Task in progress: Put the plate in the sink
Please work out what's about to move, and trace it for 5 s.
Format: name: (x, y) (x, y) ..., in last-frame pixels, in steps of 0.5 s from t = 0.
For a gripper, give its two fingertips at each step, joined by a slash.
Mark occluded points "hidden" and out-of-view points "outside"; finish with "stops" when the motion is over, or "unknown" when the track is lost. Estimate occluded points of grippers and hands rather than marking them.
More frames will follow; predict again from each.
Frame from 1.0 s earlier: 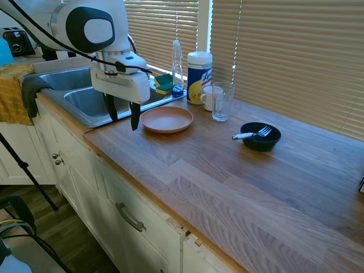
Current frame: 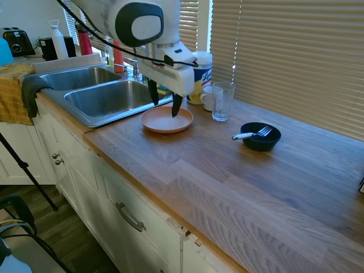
orange plate: (167, 119) (167, 119) (167, 119) (167, 119) (163, 118) (159, 116) (145, 100) (108, 81) (108, 90) (106, 103) (110, 117)
gripper: (175, 115)/(158, 104) (186, 128)/(172, 115) (189, 131)/(175, 118) (188, 132)/(174, 118) (183, 129)/(176, 122) (179, 126)/(178, 125) (166, 106)/(166, 106) (126, 81)/(126, 81) (125, 89)/(125, 89) (123, 106)/(123, 106) (123, 110)/(123, 110)

